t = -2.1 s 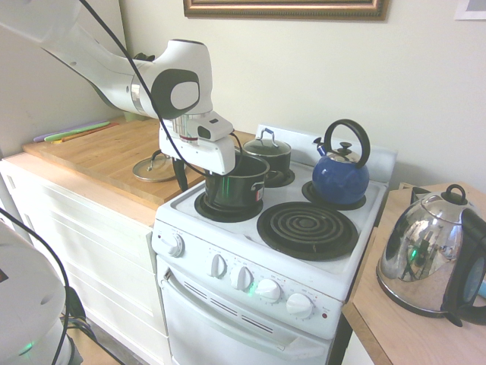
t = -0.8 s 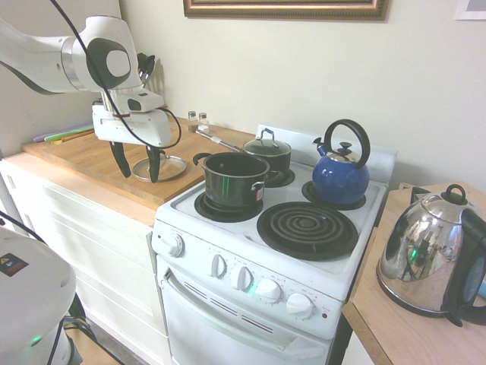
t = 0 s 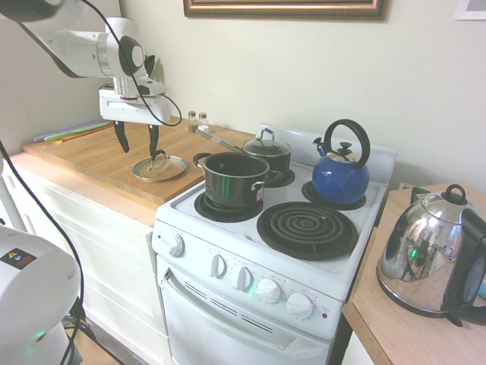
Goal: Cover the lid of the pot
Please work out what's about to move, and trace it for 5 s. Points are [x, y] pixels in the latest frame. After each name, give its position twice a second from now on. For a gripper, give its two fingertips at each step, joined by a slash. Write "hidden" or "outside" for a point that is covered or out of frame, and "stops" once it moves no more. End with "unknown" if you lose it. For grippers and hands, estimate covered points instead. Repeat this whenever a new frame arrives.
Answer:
glass pot lid with black handle: [159, 167] [159, 167] [159, 167] [159, 167] [159, 166] [158, 159] [158, 137] [158, 115] [197, 123] [230, 137] [227, 159]
robot gripper: [127, 153]/[153, 157] [142, 151]/[167, 155] [146, 153]/[171, 156] [149, 157]/[167, 160] [151, 161]/[161, 163] [153, 154]/[158, 155] [153, 132]/[158, 133] [154, 109]/[159, 111] [193, 117]/[198, 118] [226, 130]/[231, 132] [224, 152]/[229, 154]

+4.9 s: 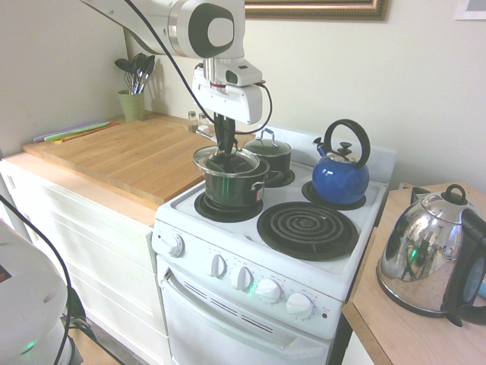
glass pot lid with black handle: [226, 159] [231, 158] [237, 159] stops
robot gripper: [222, 152]/[228, 154] [227, 151]/[232, 154] [233, 152]/[238, 154] stops

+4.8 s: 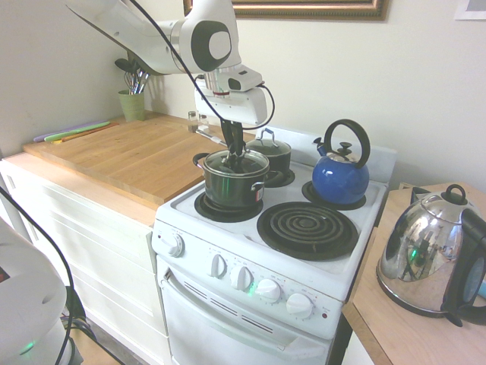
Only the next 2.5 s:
robot gripper: [233, 154]/[238, 157] [233, 155]/[238, 157] [233, 156]/[238, 158] [232, 156]/[240, 159] [222, 139]/[239, 144] [213, 122]/[236, 129]

